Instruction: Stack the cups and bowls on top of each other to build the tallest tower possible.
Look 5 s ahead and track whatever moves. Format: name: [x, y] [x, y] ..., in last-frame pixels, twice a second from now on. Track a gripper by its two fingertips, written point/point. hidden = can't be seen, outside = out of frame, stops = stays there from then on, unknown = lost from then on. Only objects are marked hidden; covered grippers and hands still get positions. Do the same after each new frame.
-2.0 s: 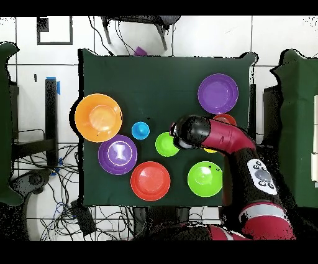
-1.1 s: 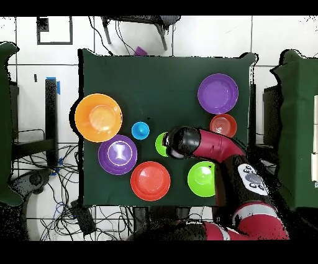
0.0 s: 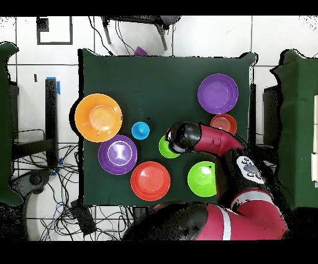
small green bowl: [170, 146] [170, 140] [170, 136] stops
dark blue bowl: hidden hidden [188, 134] [189, 133] [197, 134] hidden hidden hidden [197, 133] hidden [197, 133]
gripper: [172, 137]/[180, 140] [176, 130]/[185, 132] [180, 123]/[188, 126] [183, 120]/[191, 122] [184, 123]/[193, 126] [181, 129]/[190, 132] [179, 128]/[188, 130] [167, 123]/[177, 125] [155, 115]/[165, 116] [140, 108]/[151, 109] [118, 111]/[129, 111]

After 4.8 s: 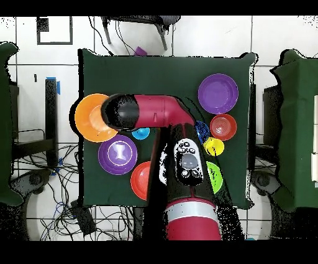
gripper: [129, 109]/[139, 110] [104, 112]/[115, 112] [93, 116]/[104, 116] [88, 117]/[98, 118] [83, 124]/[93, 125] [82, 128]/[91, 129] [94, 121]/[103, 122] [101, 117]/[110, 119] [102, 113]/[111, 115] [107, 105]/[117, 108] [121, 100]/[130, 103]

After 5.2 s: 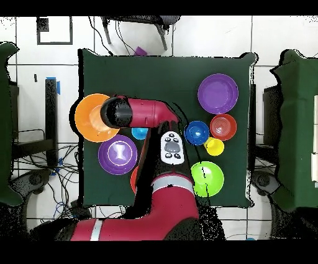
large orange bowl: [98, 118] [98, 118] [98, 118] [98, 118] [98, 118] [98, 118] [95, 117] [95, 117] [96, 116] [100, 114] [110, 106]
gripper: [126, 100]/[135, 103] [123, 106]/[132, 109] [119, 112]/[128, 115] [118, 114]/[127, 116] [118, 116]/[127, 119] [116, 119]/[122, 121] [118, 118]/[118, 118] [118, 118]/[118, 118] [118, 118]/[118, 118] [123, 115]/[123, 115] [130, 104]/[130, 104]

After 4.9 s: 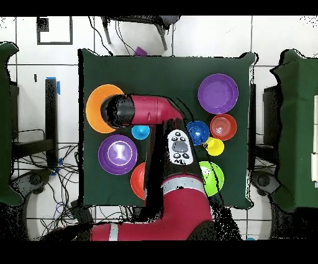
large orange bowl: [107, 109] [121, 97] [136, 88] [152, 84] [166, 83] [173, 82] [173, 81] [165, 82] [156, 79] [158, 77] [169, 73]
gripper: [127, 108]/[127, 108] [137, 97]/[137, 97] [149, 90]/[149, 90] [167, 83]/[167, 83] [182, 85]/[182, 85] [191, 84]/[191, 84] [190, 81]/[190, 81] [179, 81]/[179, 81] [165, 74]/[165, 74] [167, 72]/[167, 72] [180, 68]/[180, 68]

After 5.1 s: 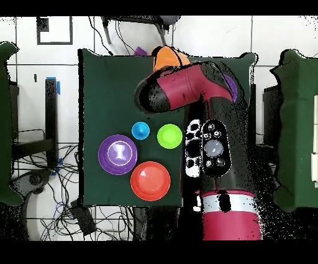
large orange bowl: [171, 73] [183, 76] [183, 82] [178, 82] [183, 83] [189, 81] [193, 81] [192, 82] [189, 83] [188, 84] [190, 86]
gripper: [183, 68]/[183, 68] [191, 73]/[191, 73] [188, 78]/[188, 78] [183, 81]/[183, 81] [194, 81]/[194, 81] [202, 81]/[202, 81] [200, 80]/[200, 80] [193, 80]/[193, 80] [183, 78]/[183, 78] [181, 79]/[181, 79] [185, 85]/[185, 85]

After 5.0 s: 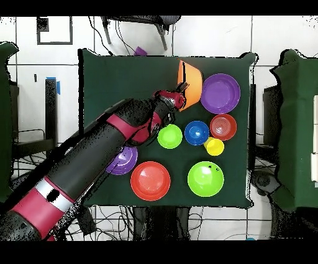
large orange bowl: [190, 86] [190, 88] [188, 90] [186, 90] [181, 90] [177, 91] [176, 91] [173, 91] [167, 89] [158, 84] [158, 84]
gripper: [185, 85]/[185, 85] [182, 91]/[182, 91] [180, 94]/[180, 94] [179, 95]/[179, 95] [169, 93]/[169, 93] [163, 95]/[163, 95] [161, 96]/[161, 96] [155, 94]/[155, 94] [146, 91]/[148, 92] [138, 97]/[146, 102] [136, 98]/[144, 104]

